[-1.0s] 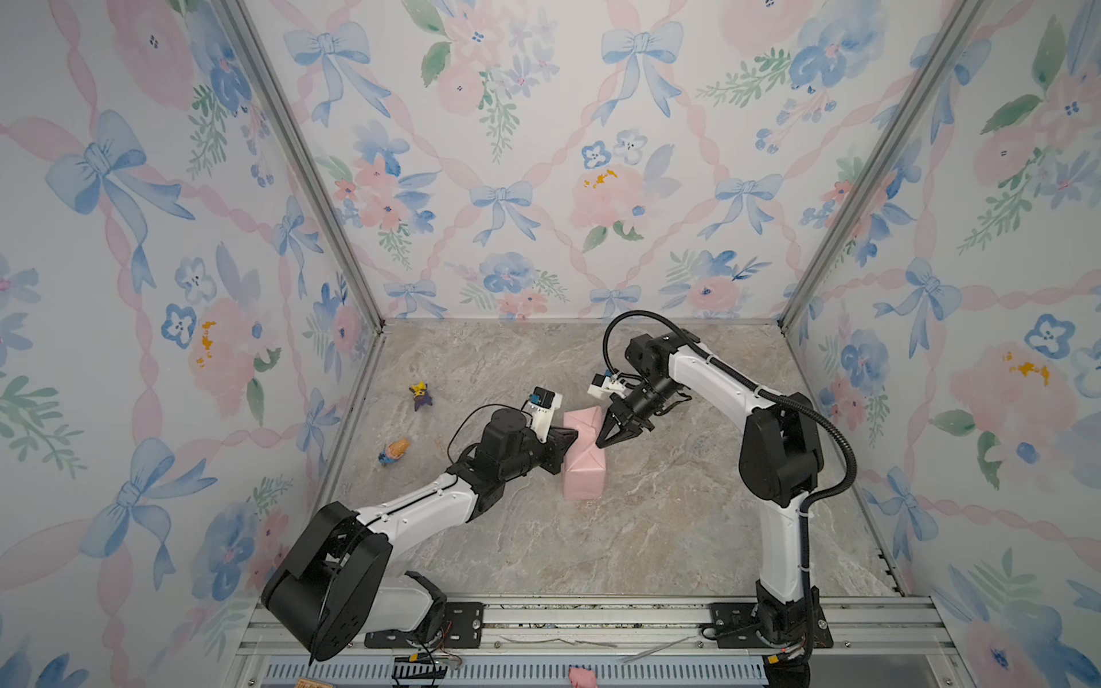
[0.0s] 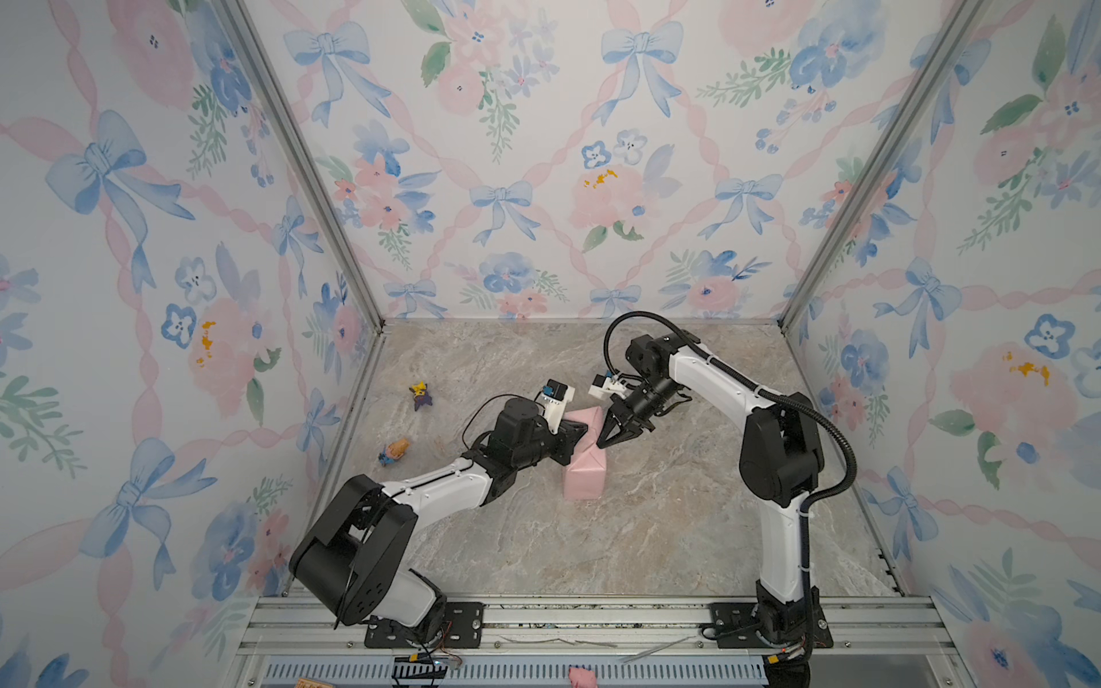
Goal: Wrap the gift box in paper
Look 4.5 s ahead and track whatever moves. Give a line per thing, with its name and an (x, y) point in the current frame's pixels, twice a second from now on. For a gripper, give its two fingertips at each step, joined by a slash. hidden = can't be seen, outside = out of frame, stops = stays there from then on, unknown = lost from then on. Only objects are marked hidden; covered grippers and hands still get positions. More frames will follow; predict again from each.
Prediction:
pink wrapped gift box: (585, 452) (585, 452) (585, 452) (585, 452) (585, 452) (580, 452) (553, 452) (530, 458) stops
robot's left gripper: (586, 427)/(587, 428) (585, 427)/(586, 427) (585, 426)/(586, 427) (585, 427)/(586, 427) (585, 427)/(586, 427) (579, 425)/(581, 426) (516, 432)/(528, 432) (464, 433)/(506, 428) (418, 447)/(463, 442) (418, 421)/(461, 417)
robot's right gripper: (600, 445)/(600, 445) (609, 435)/(618, 438) (598, 429)/(611, 430) (604, 440)/(609, 441) (610, 442)/(613, 442) (601, 450)/(602, 450) (600, 425)/(605, 427) (665, 399)/(681, 404) (732, 415)/(771, 426) (705, 421)/(743, 422)

